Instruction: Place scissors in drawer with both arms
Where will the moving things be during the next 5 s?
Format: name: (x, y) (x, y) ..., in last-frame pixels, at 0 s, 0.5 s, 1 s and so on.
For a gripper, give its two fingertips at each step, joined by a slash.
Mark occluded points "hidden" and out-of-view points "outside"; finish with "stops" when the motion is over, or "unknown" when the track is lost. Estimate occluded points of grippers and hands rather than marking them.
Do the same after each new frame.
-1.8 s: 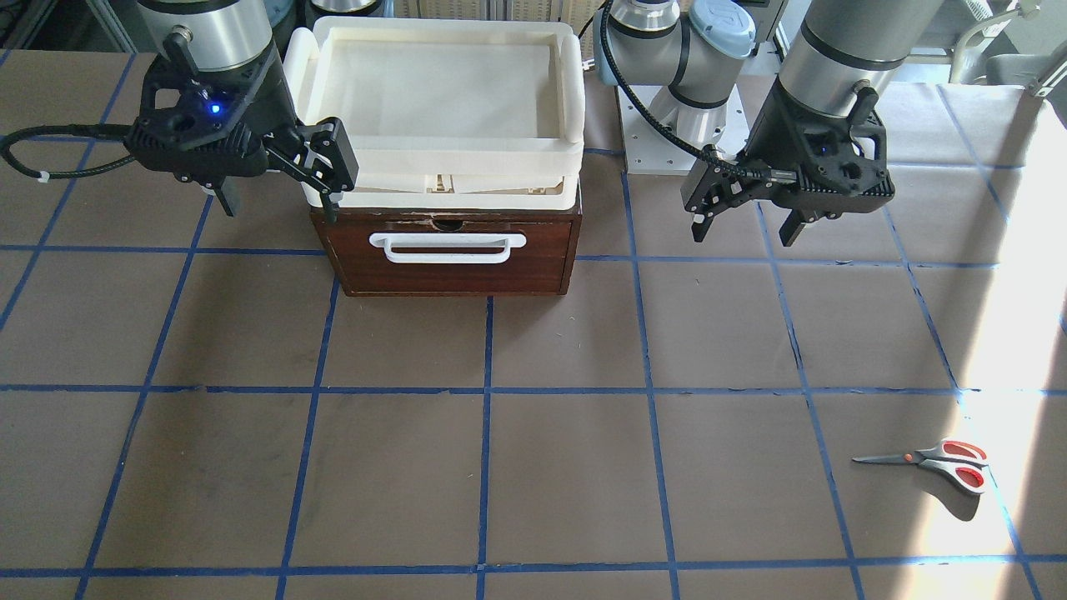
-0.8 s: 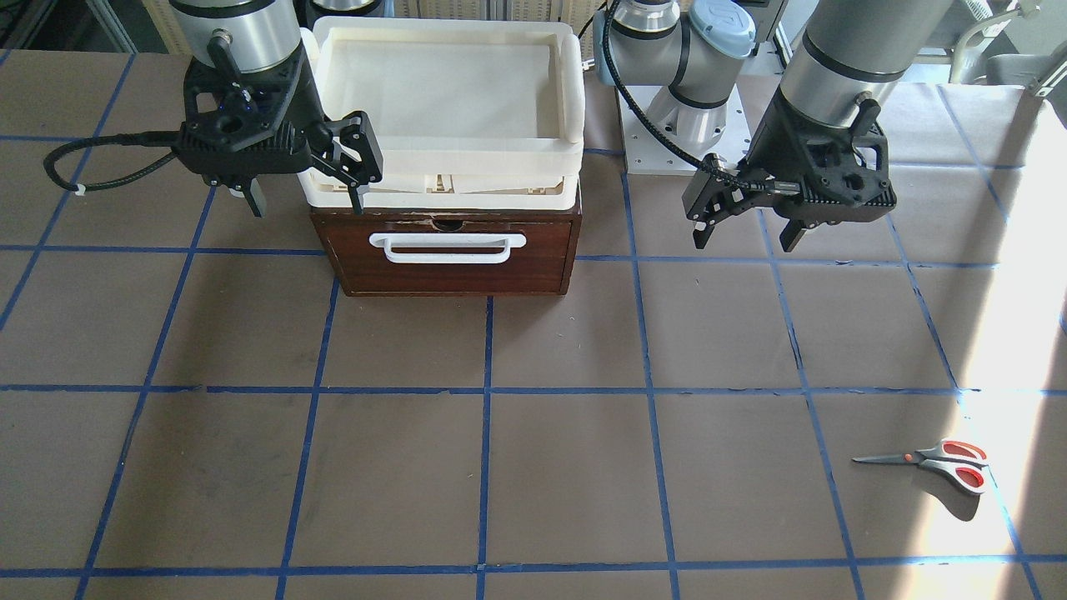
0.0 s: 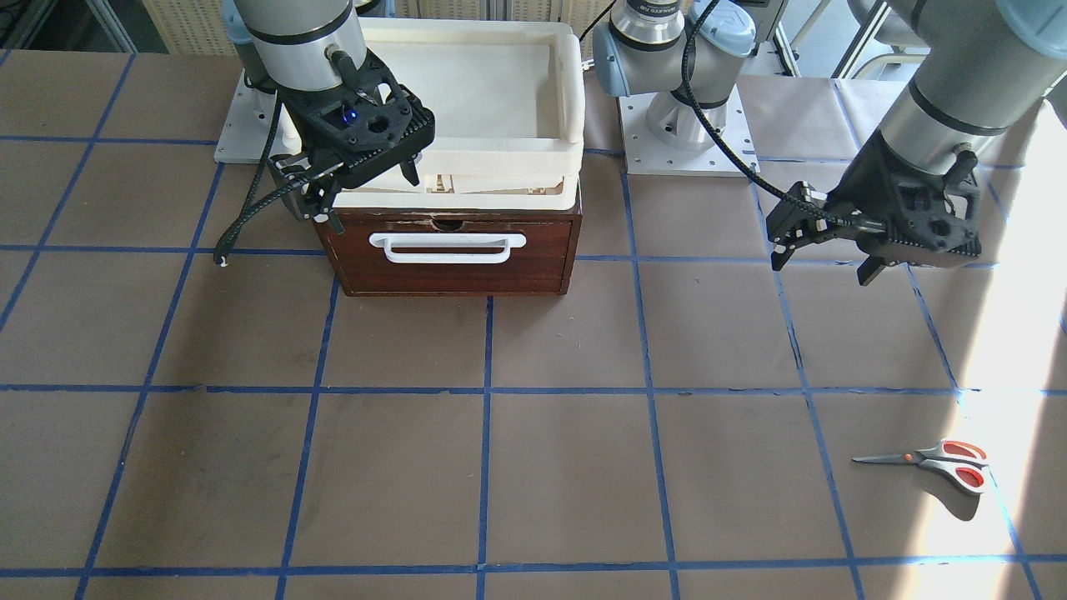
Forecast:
robot's left gripper: (854, 281)/(776, 267) (894, 318)/(821, 284) (933, 369)/(869, 320) (947, 408)/(896, 351) (949, 446)/(912, 387) (943, 466)/(913, 408) (935, 478)/(912, 420) (928, 481)/(907, 424) (924, 478)/(909, 428) (920, 464)/(914, 442) (925, 466)/(919, 443)
robot's right gripper: (409, 182)/(340, 226) (419, 176)/(370, 237) (420, 209)/(397, 280) (423, 217)/(412, 292) (433, 213)/(430, 285) (446, 229)/(442, 297) (451, 240)/(450, 304) (443, 240)/(445, 302) (442, 239)/(443, 298) stops

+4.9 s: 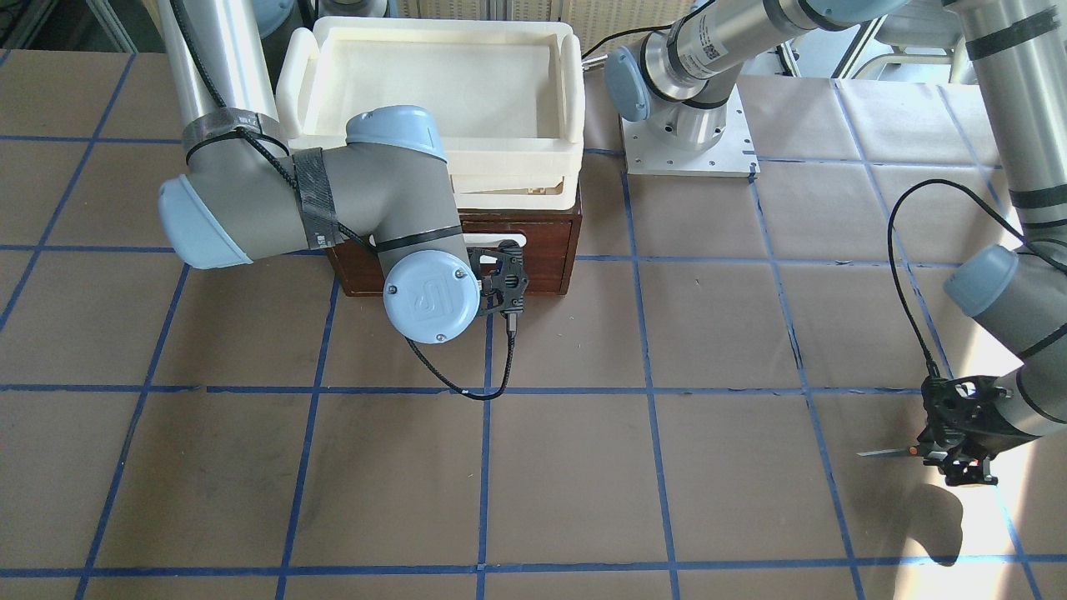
orange-handled scissors: (942, 455) (911, 443) (880, 431) (844, 417) (797, 402) (749, 388) (711, 376) (696, 369) (681, 362) (655, 348) (600, 316)
wooden drawer with white handle: (450, 250) (450, 252) (450, 254) (450, 258) (448, 267) (447, 277) (447, 286) stops
robot's left gripper: (924, 465)/(918, 442) (919, 467)/(914, 443) (876, 454)/(873, 429) (827, 433)/(826, 406) (780, 418)/(778, 391) (730, 402)/(728, 375) (689, 387)/(686, 360) (679, 382)/(675, 355) (677, 380)/(674, 353) (628, 359)/(625, 333) (540, 313)/(538, 289)
robot's right gripper: (441, 241)/(443, 292) (441, 246)/(443, 289) (443, 256)/(445, 297) (446, 279)/(448, 320) (446, 308)/(447, 346) (448, 339)/(449, 376) (445, 355)/(446, 391) (443, 365)/(444, 401) (429, 336)/(424, 406) (375, 287)/(343, 363) (314, 182)/(239, 236)

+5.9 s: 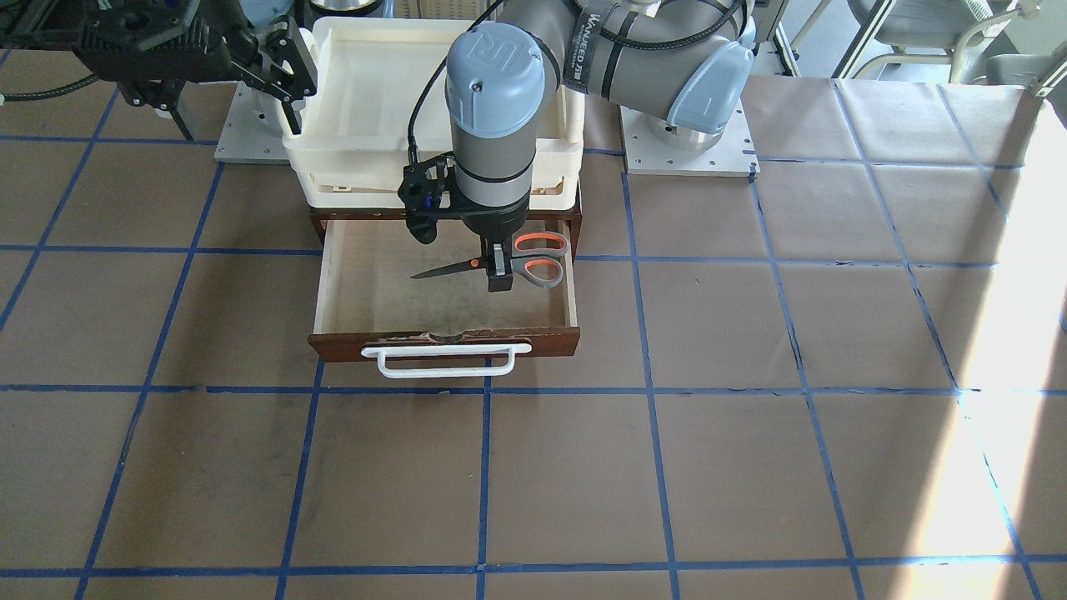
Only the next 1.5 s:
orange-handled scissors: (505, 262) (503, 271) (502, 279) (500, 288)

